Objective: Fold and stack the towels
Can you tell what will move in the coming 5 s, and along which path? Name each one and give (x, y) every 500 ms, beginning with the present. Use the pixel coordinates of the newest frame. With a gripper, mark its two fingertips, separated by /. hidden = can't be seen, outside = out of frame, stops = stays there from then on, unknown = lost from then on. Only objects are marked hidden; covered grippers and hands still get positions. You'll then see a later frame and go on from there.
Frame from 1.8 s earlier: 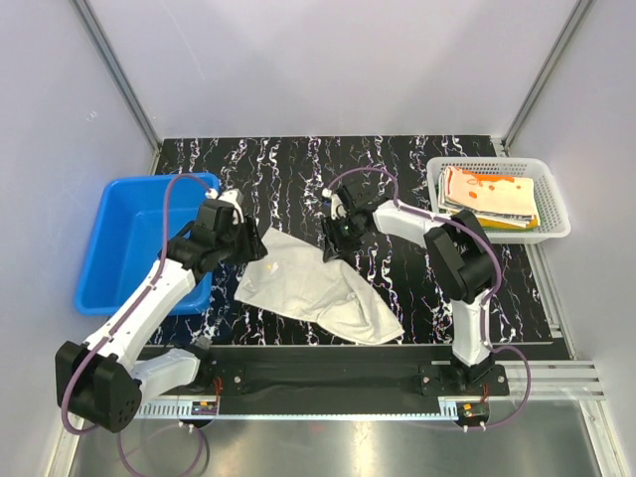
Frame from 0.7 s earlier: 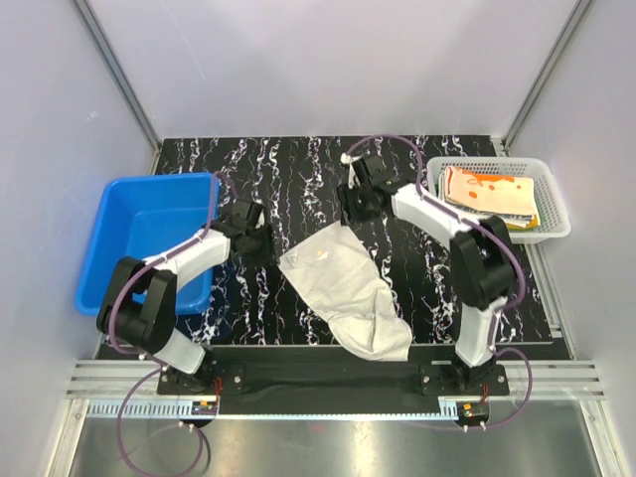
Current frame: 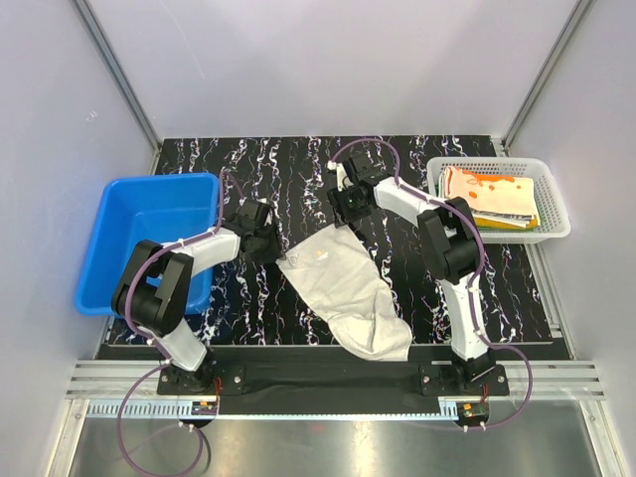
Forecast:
light grey towel: (348, 293) (348, 293) (348, 291) (349, 251) (354, 221) (358, 229) (350, 232) (340, 232) (341, 244) (342, 255) (344, 261)
robot's left gripper: (275, 260)/(285, 258) (281, 258)/(282, 258) (283, 257)/(284, 257) (292, 200)/(292, 200) (293, 196)/(293, 196) (301, 173)/(301, 173) (295, 140)/(295, 140) (299, 164)/(299, 164) (299, 191)/(299, 191) (304, 236)/(304, 236) (304, 273)/(305, 274)
robot's right gripper: (336, 226)/(350, 221) (338, 226)/(346, 223) (340, 225)/(340, 225) (364, 184)/(364, 184) (415, 189)/(415, 189) (422, 160)/(422, 160) (380, 143)/(380, 143) (366, 158)/(366, 158) (376, 185)/(376, 185) (379, 236)/(379, 236) (379, 261)/(381, 261)

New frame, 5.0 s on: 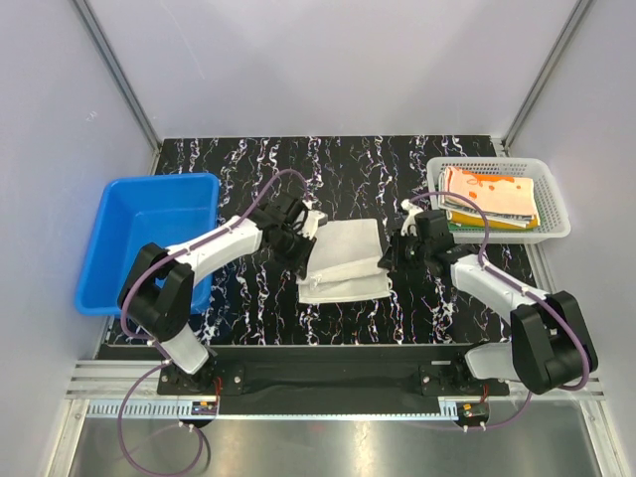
robot's left gripper: (303, 275)/(305, 276) (305, 275)/(310, 278) (302, 294)/(307, 295) (301, 298)/(306, 299) (298, 299)/(303, 300) (298, 299)/(303, 300) (298, 299)/(302, 300) (298, 299)/(302, 299) (294, 290)/(304, 293) (279, 225)/(291, 227) (284, 226)/(295, 230)
robot's right gripper: (379, 264)/(382, 264) (379, 260)/(389, 262) (381, 276)/(388, 277) (385, 285)/(391, 286) (391, 285)/(391, 285) (384, 285)/(389, 287) (387, 290)/(387, 290) (389, 288)/(389, 288) (385, 286)/(393, 287) (364, 231)/(377, 230) (368, 219)/(377, 217)

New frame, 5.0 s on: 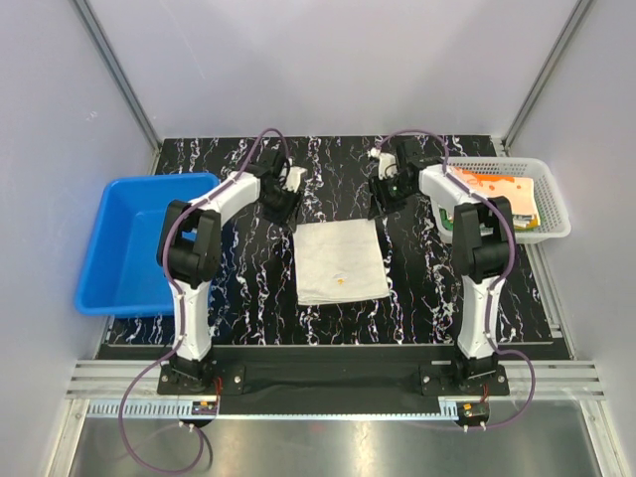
light grey towel: (342, 262) (340, 261) (338, 261) (339, 258) (340, 210) (342, 183) (342, 251) (338, 239) (338, 238) (339, 245) (340, 252)
robot's left gripper: (284, 226)/(295, 230) (285, 226)/(294, 229) (289, 226)/(294, 228) (293, 225)/(293, 225) (290, 189)/(290, 189) (285, 167)/(285, 167) (283, 217)/(283, 217) (292, 204)/(292, 204) (292, 206)/(292, 206) (293, 229)/(293, 229) (293, 248)/(293, 248)
robot's right gripper: (368, 218)/(377, 216) (369, 221)/(375, 218) (366, 220)/(370, 218) (369, 219)/(369, 219) (375, 175)/(375, 175) (390, 153)/(390, 153) (387, 209)/(387, 209) (373, 199)/(373, 199) (376, 205)/(376, 205) (382, 223)/(382, 223) (382, 250)/(382, 250)

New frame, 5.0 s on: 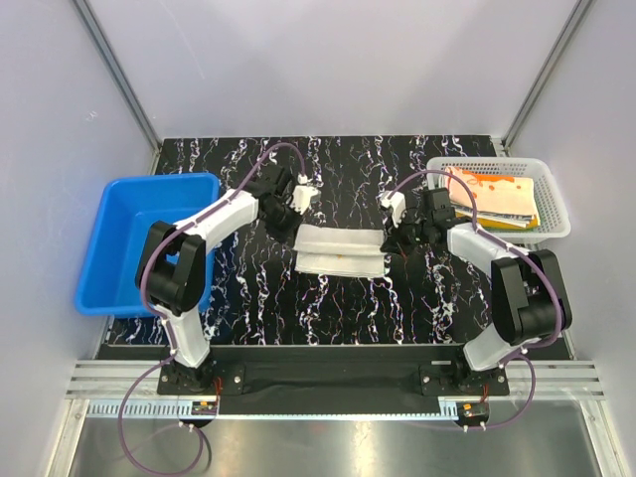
light grey towel: (340, 251) (339, 254) (339, 254) (340, 255) (341, 256) (344, 255) (346, 251) (346, 250) (347, 249) (347, 248) (361, 236)
robot's left gripper: (293, 246)/(293, 246) (291, 259)/(292, 260) (290, 253)/(296, 257) (297, 263)/(303, 264) (294, 265)/(303, 266) (301, 242)/(310, 243) (296, 233)/(306, 234) (279, 218)/(290, 221) (275, 225)/(286, 227) stops
robot's right gripper: (382, 248)/(382, 248) (380, 265)/(382, 262) (379, 264)/(387, 253) (375, 269)/(377, 269) (377, 256)/(380, 255) (380, 242)/(382, 242) (374, 220)/(389, 219) (375, 246)/(392, 249) (376, 252)/(390, 255) (380, 254)/(380, 254) (386, 233)/(386, 233)

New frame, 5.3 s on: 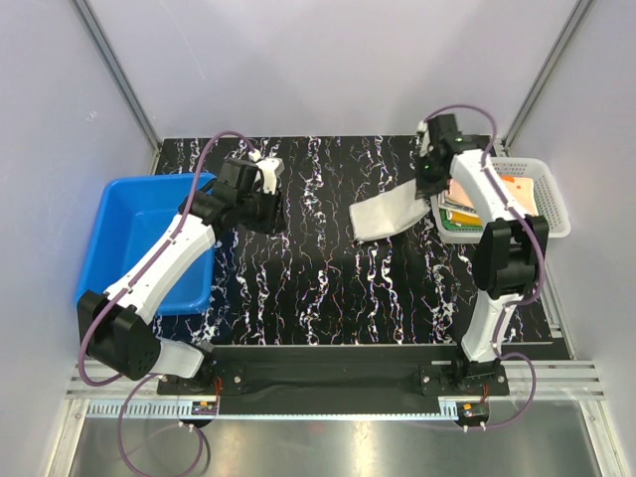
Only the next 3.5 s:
light grey towel: (389, 212) (438, 190) (469, 175) (477, 179) (482, 183) stops
robot's left gripper: (275, 225)/(285, 228) (280, 227)/(290, 230) (283, 229)/(293, 232) (285, 231)/(294, 234) (285, 231)/(295, 233) (286, 231)/(296, 234) (273, 202)/(293, 210) (240, 203)/(272, 214)
robot's right gripper: (418, 197)/(418, 197) (474, 178)/(474, 178) (509, 169)/(509, 169) (509, 186)/(528, 192) (482, 167)/(510, 176) (447, 174)/(470, 179) (411, 171)/(440, 179) (419, 206)/(446, 213)

